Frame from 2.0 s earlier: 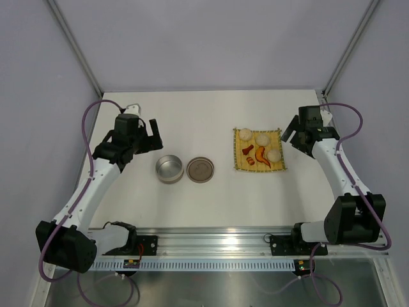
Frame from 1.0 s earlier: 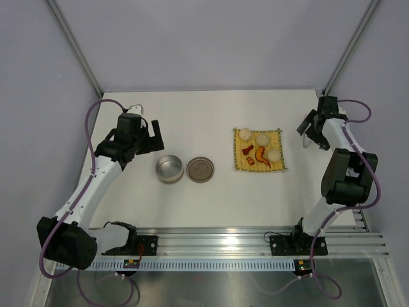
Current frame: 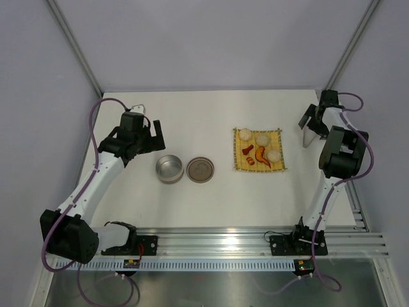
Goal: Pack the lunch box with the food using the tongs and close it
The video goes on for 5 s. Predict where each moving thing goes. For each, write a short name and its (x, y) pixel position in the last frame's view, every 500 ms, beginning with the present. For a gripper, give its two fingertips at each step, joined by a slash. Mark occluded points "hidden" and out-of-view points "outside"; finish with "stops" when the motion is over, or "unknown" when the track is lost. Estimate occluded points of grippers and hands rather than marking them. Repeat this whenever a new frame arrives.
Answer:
metal tongs with pink tips: (311, 131) (311, 131) (310, 131) (309, 131) (308, 132) (289, 149) (289, 158) (288, 161) (285, 163) (281, 163) (283, 170)
robot's right gripper: (303, 129)/(320, 138) (301, 132)/(318, 139) (300, 128)/(317, 134) (307, 130)/(309, 131) (304, 133)/(307, 134) (284, 149)/(287, 150) (283, 159)/(289, 161) (280, 161)/(289, 164) (277, 164)/(287, 167) (272, 162)/(283, 165) (276, 168)/(286, 173)

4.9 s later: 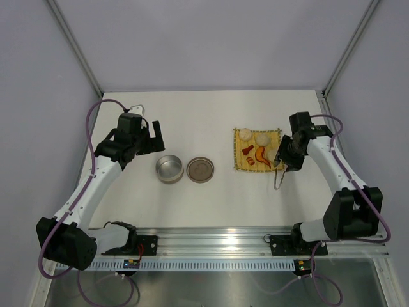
metal tongs with pink tips: (283, 168) (280, 184) (277, 190) (277, 192) (277, 193) (275, 192) (277, 192) (264, 176) (238, 191) (231, 188) (231, 187)
robot's right gripper: (276, 166)/(286, 170) (273, 182)/(282, 188) (270, 187)/(283, 197) (267, 185)/(284, 198) (265, 190)/(281, 203) (267, 191)/(278, 199) (275, 193)/(278, 195) (259, 177)/(263, 178) (237, 196)/(240, 195) (228, 191)/(236, 187) (224, 193)/(241, 185)

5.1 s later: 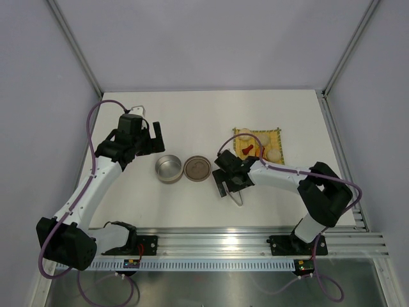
metal tongs with pink tips: (231, 187) (231, 187) (231, 187) (230, 187) (229, 187) (229, 187) (226, 186) (242, 174) (261, 159) (259, 163) (257, 164)
robot's right gripper: (224, 193)/(242, 185) (226, 188)/(245, 183) (220, 192)/(240, 186) (219, 192)/(238, 186) (224, 187)/(232, 185) (221, 191)/(239, 187) (222, 189)/(231, 187) (232, 184)/(232, 184) (260, 162)/(261, 162) (257, 169)/(261, 168) (256, 168)/(262, 168)

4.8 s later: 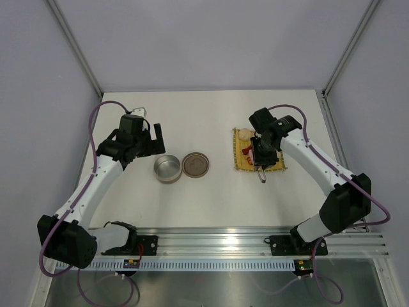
metal tongs with pink tips: (258, 164) (255, 163) (255, 164) (256, 166) (255, 167) (240, 162) (221, 156) (199, 161) (184, 169) (180, 171) (179, 171)
small striped meat piece: (251, 161) hidden (250, 159) (249, 159) (249, 159) (234, 153) (213, 145) (189, 150) (173, 160) (169, 163) (167, 167)
robot's left gripper: (141, 150)/(164, 147) (141, 150)/(164, 147) (141, 150)/(164, 147) (141, 150)/(163, 147) (140, 150)/(163, 147) (139, 156)/(161, 152) (134, 163)/(155, 155) (135, 169)/(155, 159) stops
robot's right gripper: (256, 169)/(262, 169) (254, 168)/(260, 168) (254, 170)/(261, 169) (254, 172)/(261, 171) (254, 172)/(260, 172) (255, 171)/(260, 170) (236, 155)/(241, 154) (198, 163)/(202, 161) (183, 174)/(188, 171) (181, 174)/(185, 172) (179, 174)/(186, 171)

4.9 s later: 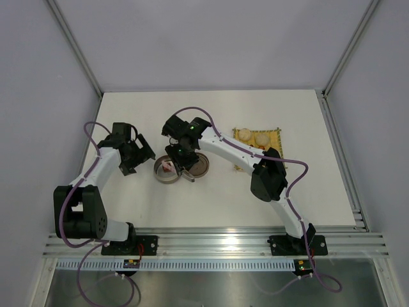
metal tongs with pink tips: (178, 171) (188, 165) (228, 155) (244, 157) (248, 160) (248, 161) (248, 162) (251, 157) (249, 147) (247, 145) (246, 144)
round steel lunch box: (167, 169) (167, 169) (167, 169) (168, 169) (174, 166) (187, 153) (202, 140) (206, 137) stops
round brown lid: (195, 165) (195, 165) (195, 165) (196, 165) (201, 163) (213, 160) (217, 160) stops
small striped meat piece: (167, 167) (167, 167) (167, 167) (167, 167) (172, 164) (186, 151) (200, 139) (204, 136) stops
robot's left gripper: (136, 171)/(153, 158) (136, 171)/(153, 158) (140, 177)/(156, 164) (147, 181)/(164, 169) (164, 175)/(181, 165) (176, 159)/(193, 149) (193, 146)/(209, 137) (186, 144)/(205, 137) (170, 153)/(191, 147) (167, 154)/(188, 149) (165, 156)/(186, 151)
robot's right gripper: (179, 175)/(186, 171) (184, 171)/(189, 168) (231, 154)/(238, 153) (244, 159)/(251, 158) (246, 162)/(252, 161) (246, 162)/(252, 161) (246, 164)/(252, 164) (250, 159)/(256, 159) (248, 150)/(255, 150) stops

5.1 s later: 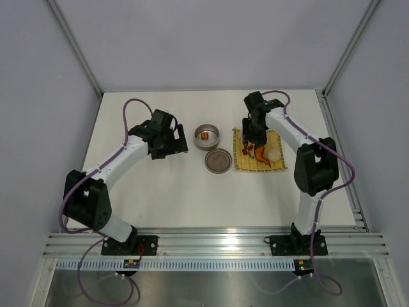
metal tongs with pink tips: (246, 144) (246, 144) (247, 144) (237, 136) (215, 140) (212, 143) (212, 143) (223, 138) (262, 139) (287, 141) (271, 145)
white steamed bun: (245, 134) (245, 134) (245, 134) (232, 122) (208, 128) (206, 134) (206, 137) stops
robot's left gripper: (165, 156)/(186, 151) (164, 156)/(185, 151) (163, 157)/(184, 151) (160, 156)/(181, 149) (157, 157)/(177, 150) (155, 158)/(176, 151) stops
robot's right gripper: (246, 148)/(255, 148) (246, 148)/(253, 149) (248, 148)/(251, 148) (240, 141)/(243, 140) (215, 143)/(219, 143) (213, 148)/(219, 147) (212, 149)/(220, 147) (213, 139)/(222, 138) (254, 137)/(263, 137) (294, 147)/(303, 150) (292, 145)/(299, 148)

